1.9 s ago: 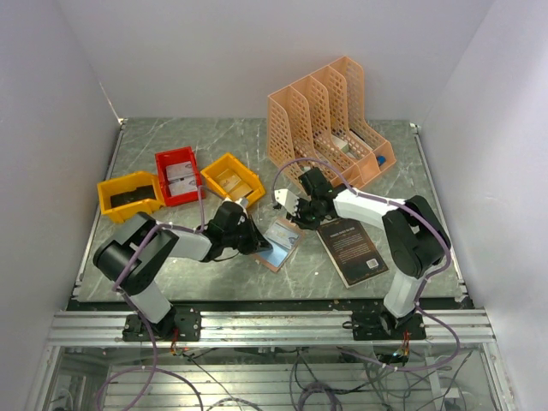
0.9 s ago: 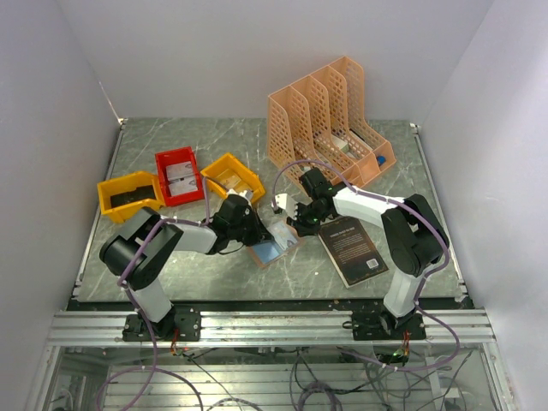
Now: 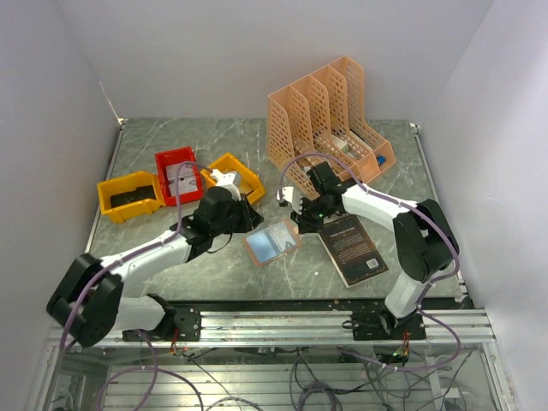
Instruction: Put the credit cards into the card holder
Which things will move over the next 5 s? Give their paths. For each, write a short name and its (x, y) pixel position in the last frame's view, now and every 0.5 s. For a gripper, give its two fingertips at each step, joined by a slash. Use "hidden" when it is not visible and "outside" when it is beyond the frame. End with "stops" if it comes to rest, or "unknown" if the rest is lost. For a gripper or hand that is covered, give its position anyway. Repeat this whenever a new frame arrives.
black credit card: (133, 197) (133, 197) hidden hidden hidden (154, 218) (164, 223) (170, 226) stops
yellow bin with black cards: (131, 196) (131, 196) (131, 196) (133, 202) (134, 207) (143, 212) (161, 220) (167, 224) (169, 225) (171, 226) (173, 223)
robot's left gripper: (260, 218)/(262, 218) (227, 200)/(243, 199) (158, 172)/(177, 165) (145, 184)/(145, 184) (151, 203)/(151, 203) (162, 225)/(162, 225) (172, 238)/(172, 238) (171, 217)/(171, 217) (142, 193)/(157, 192) (166, 216)/(178, 219) (186, 221)/(187, 221)
robot's right gripper: (300, 232)/(300, 229) (297, 219)/(297, 214) (288, 209)/(288, 192) (290, 219)/(289, 205) (291, 221)/(290, 208) (292, 222)/(291, 209) (293, 221)/(292, 209) stops

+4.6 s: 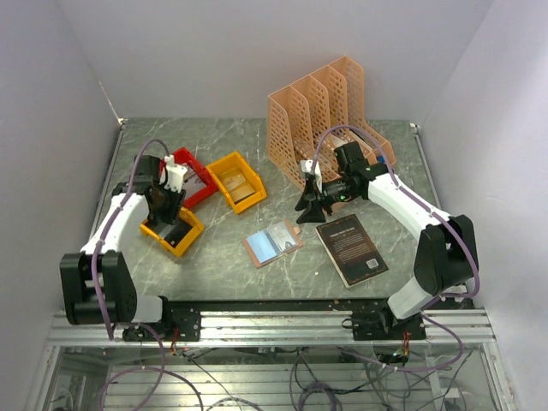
black credit card: (173, 229) (174, 225) (175, 221) (176, 221) (185, 222) (191, 223) (199, 222) (200, 222) (200, 222) (202, 221) (205, 219)
yellow bin with black cards: (171, 226) (173, 222) (174, 219) (175, 219) (183, 220) (189, 221) (197, 220) (199, 220) (199, 220) (201, 219) (205, 218)
robot's left gripper: (168, 218)/(178, 222) (187, 218)/(188, 218) (187, 213)/(192, 214) (182, 218)/(193, 219) (191, 219)/(198, 219) (200, 218)/(204, 218) (207, 220)/(212, 220) (212, 210)/(217, 210) (205, 211)/(213, 211) (207, 220)/(217, 220) (218, 221)/(224, 220)

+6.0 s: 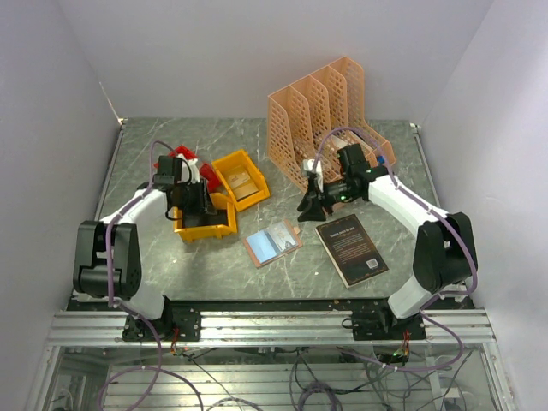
black credit card: (205, 219) (205, 219) (201, 221) (195, 224) stops
yellow bin with black cards: (205, 218) (205, 218) (199, 219) (191, 222) stops
robot's left gripper: (211, 213)/(217, 212) (197, 198)/(206, 197) (197, 210)/(203, 208) (193, 222)/(204, 218) (189, 221)/(204, 218) (199, 222)/(209, 220) (207, 217)/(213, 216) (207, 222)/(213, 220) (212, 226)/(214, 225) (205, 218)/(205, 218) (205, 218)/(208, 217)
robot's right gripper: (297, 220)/(297, 211) (249, 216)/(249, 215) (235, 222)/(236, 221) (222, 234)/(223, 233) (221, 233)/(222, 232) (221, 236)/(222, 235) (223, 233)/(223, 232) stops

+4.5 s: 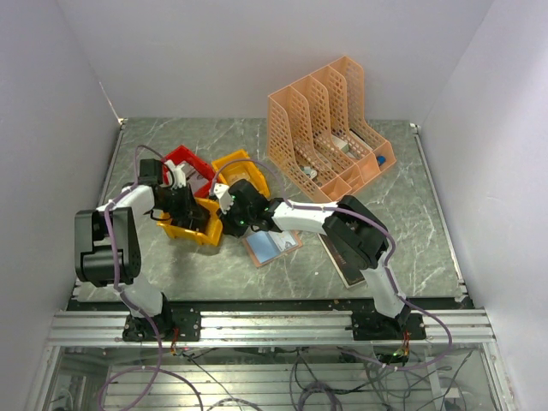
black credit card: (193, 221) (194, 220) (192, 218) (185, 212) (173, 206) (183, 209) (229, 208) (254, 211) (272, 213) (282, 222) (289, 226)
robot's left gripper: (205, 218)/(205, 218) (205, 218)/(208, 217) (199, 215)/(201, 214) (195, 212)/(195, 212) (168, 200)/(168, 200) (176, 204)/(176, 204) (224, 202)/(224, 202) (260, 209)/(260, 209) (268, 209)/(268, 209) (279, 217)/(279, 217) (288, 221)/(288, 221)
robot's right gripper: (224, 232)/(225, 231) (224, 231)/(225, 230) (224, 230)/(225, 229) (224, 230)/(225, 230) (221, 221)/(221, 220) (244, 214)/(243, 206) (273, 220)/(270, 205) (294, 216)/(293, 193) (305, 219)/(303, 198) (306, 216)/(304, 197) (299, 215)/(297, 206)

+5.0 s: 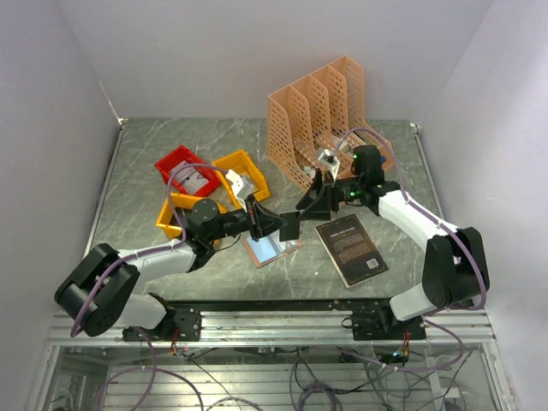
black credit card: (289, 226) (289, 226) (288, 227) (287, 229) (281, 229) (280, 224) (279, 230) (279, 233) (278, 236) stops
robot's left gripper: (288, 222)/(288, 222) (289, 222)/(289, 222) (266, 216)/(274, 222) (243, 228)/(259, 232) (244, 240)/(255, 241) (239, 239)/(253, 239) (238, 243)/(252, 242) (241, 252)/(255, 251) (245, 251)/(256, 250) stops
robot's right gripper: (298, 217)/(296, 207) (292, 217)/(292, 216) (291, 216)/(291, 216) (287, 221)/(288, 221) (282, 221)/(282, 220) (280, 218)/(280, 218) (279, 222)/(279, 222) (279, 227)/(279, 226) stops

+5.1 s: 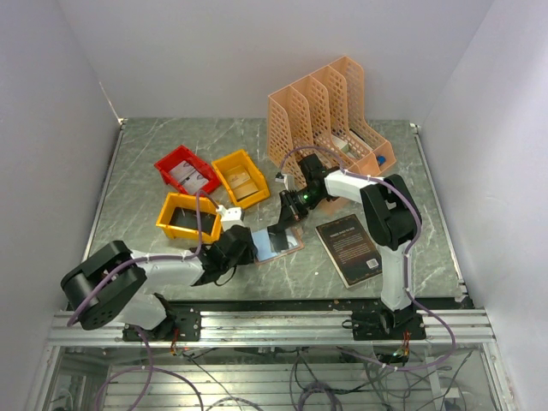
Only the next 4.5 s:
robot's left gripper: (249, 249)/(256, 248) (249, 247)/(257, 246) (249, 246)/(257, 246) (250, 246)/(257, 246) (250, 246)/(257, 246) (250, 246)/(257, 246) (253, 241)/(261, 241) (288, 236)/(288, 236) (293, 239)/(293, 239) (285, 236)/(286, 236)

